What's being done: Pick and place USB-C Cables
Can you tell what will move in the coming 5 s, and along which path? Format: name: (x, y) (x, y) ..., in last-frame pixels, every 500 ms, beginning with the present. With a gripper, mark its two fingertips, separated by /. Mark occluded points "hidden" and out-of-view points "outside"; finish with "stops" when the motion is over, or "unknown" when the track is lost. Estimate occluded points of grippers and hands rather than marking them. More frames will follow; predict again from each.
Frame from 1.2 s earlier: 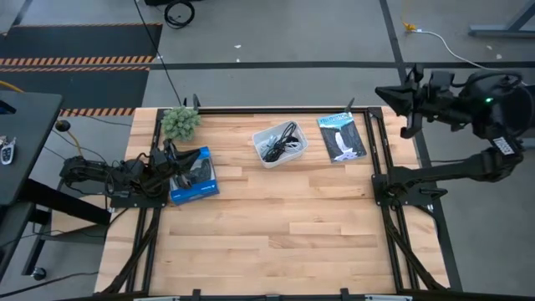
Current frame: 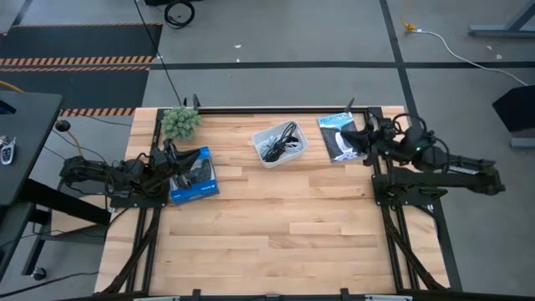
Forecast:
robot's left gripper: (198, 151)/(199, 153) (198, 151)/(199, 153) (198, 151)/(199, 153) (198, 151)/(199, 153) (198, 151)/(199, 153) (198, 151)/(199, 153) (198, 151)/(199, 153) (199, 153)/(199, 155) (203, 174)/(202, 177) stops
robot's right gripper: (340, 132)/(340, 132) (335, 143)/(335, 143) (331, 149)/(331, 149) (330, 151)/(330, 151) (328, 158)/(328, 158) (327, 169)/(327, 168) stops

